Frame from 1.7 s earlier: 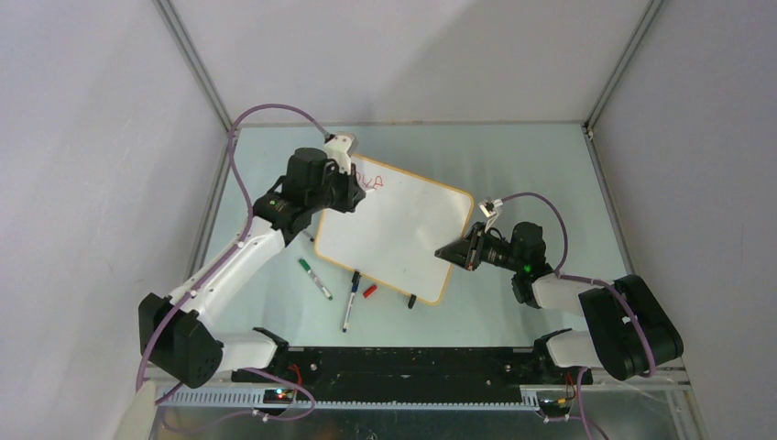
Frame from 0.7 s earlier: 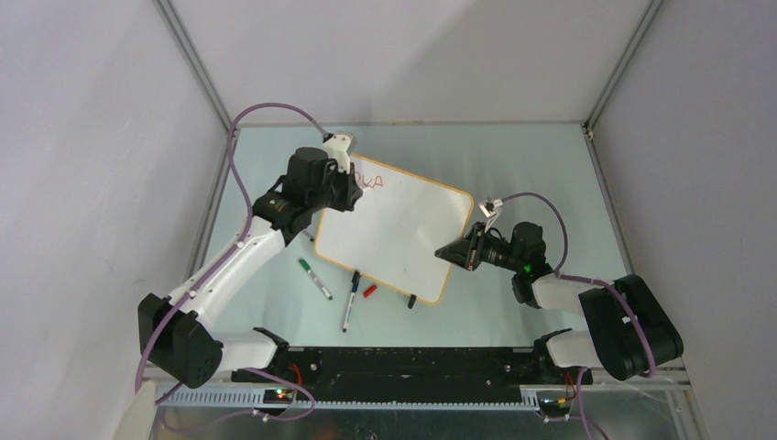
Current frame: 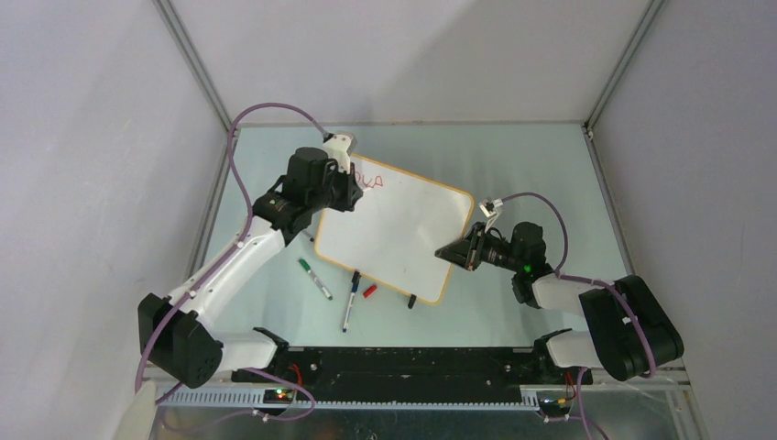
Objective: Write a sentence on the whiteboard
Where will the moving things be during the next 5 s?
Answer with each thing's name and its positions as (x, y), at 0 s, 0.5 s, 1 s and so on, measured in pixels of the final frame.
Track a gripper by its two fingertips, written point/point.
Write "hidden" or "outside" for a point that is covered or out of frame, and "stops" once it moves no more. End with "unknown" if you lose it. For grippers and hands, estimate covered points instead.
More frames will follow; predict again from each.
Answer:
red marker: (354, 193) (354, 193) (356, 193) (359, 194) (361, 195) (361, 196) (352, 197) (340, 199) (329, 202) (332, 203) (342, 203)
robot's left gripper: (360, 192)/(361, 192) (360, 192)/(361, 193) (360, 193)/(362, 193) (364, 193)/(366, 194) (367, 195)/(368, 195) (367, 195)/(369, 196) (343, 186)/(345, 187) (329, 193)/(330, 194) (331, 194)/(333, 194) (335, 198)/(337, 199) (346, 205)/(347, 205)

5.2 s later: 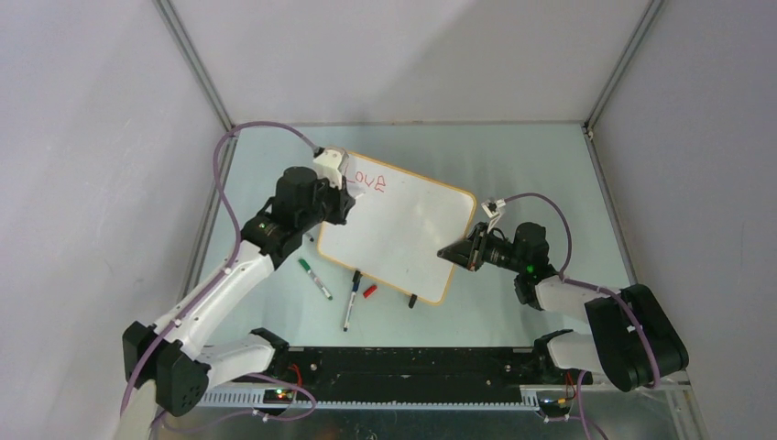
robot's left gripper: (352, 200)/(353, 200) (353, 183)/(355, 183) (352, 195)/(353, 196) (355, 199)/(356, 199) (355, 200)/(357, 201) (357, 204)/(358, 204) stops

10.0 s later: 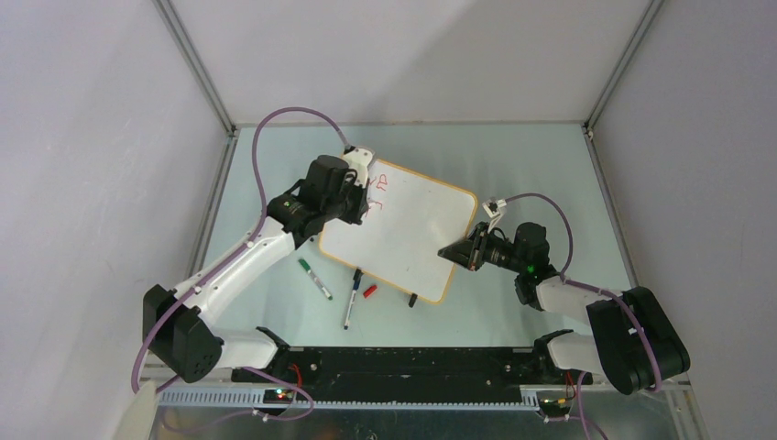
red marker: (361, 207) (359, 210) (362, 213) (364, 214) (365, 215) (360, 215) (357, 211) (341, 209) (335, 205) (338, 204) (344, 207)
robot's left gripper: (364, 205)/(366, 206) (363, 209)/(365, 210) (366, 212)/(368, 213) (368, 214)/(370, 215) (368, 217)/(370, 218) (363, 217)/(364, 218) (361, 209)/(363, 210) (344, 204)/(346, 205) (338, 199)/(340, 200) (341, 199)/(343, 200) (346, 203)/(348, 204)

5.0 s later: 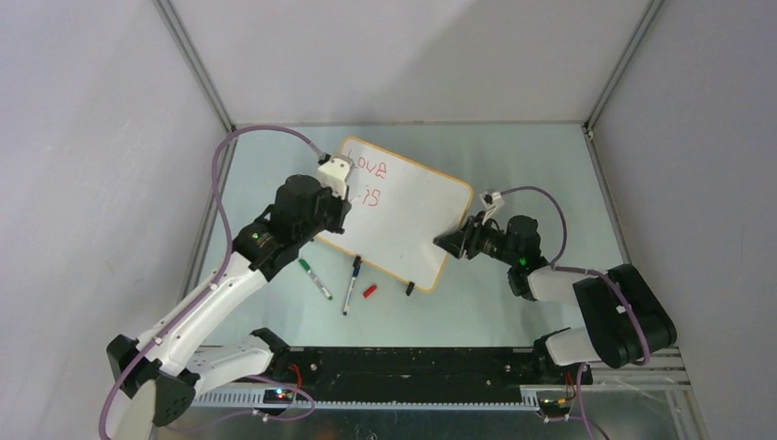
yellow-framed whiteboard: (391, 214) (391, 214) (391, 214) (392, 214) (397, 211) (402, 207) (408, 201) (409, 199) stops
red marker: (345, 208) (360, 225) (358, 227) (355, 229) (362, 220) (367, 222) (371, 223) (376, 226) (378, 219) (373, 204) (374, 214)
robot's left gripper: (348, 204)/(349, 205) (362, 221)/(364, 222) (359, 227)/(361, 228) (358, 228)/(360, 229) (367, 214)/(369, 215) (370, 220)/(372, 221) (375, 221)/(377, 222) (383, 228)/(385, 229) (384, 219)/(385, 220) (374, 203)/(375, 204) (377, 211)/(379, 212)
robot's right gripper: (435, 239)/(442, 236) (436, 238)/(443, 234) (441, 237)/(441, 237) (442, 237)/(442, 237) (449, 234)/(449, 234) (453, 232)/(453, 232) (455, 229)/(455, 229) (457, 228)/(457, 228) stops

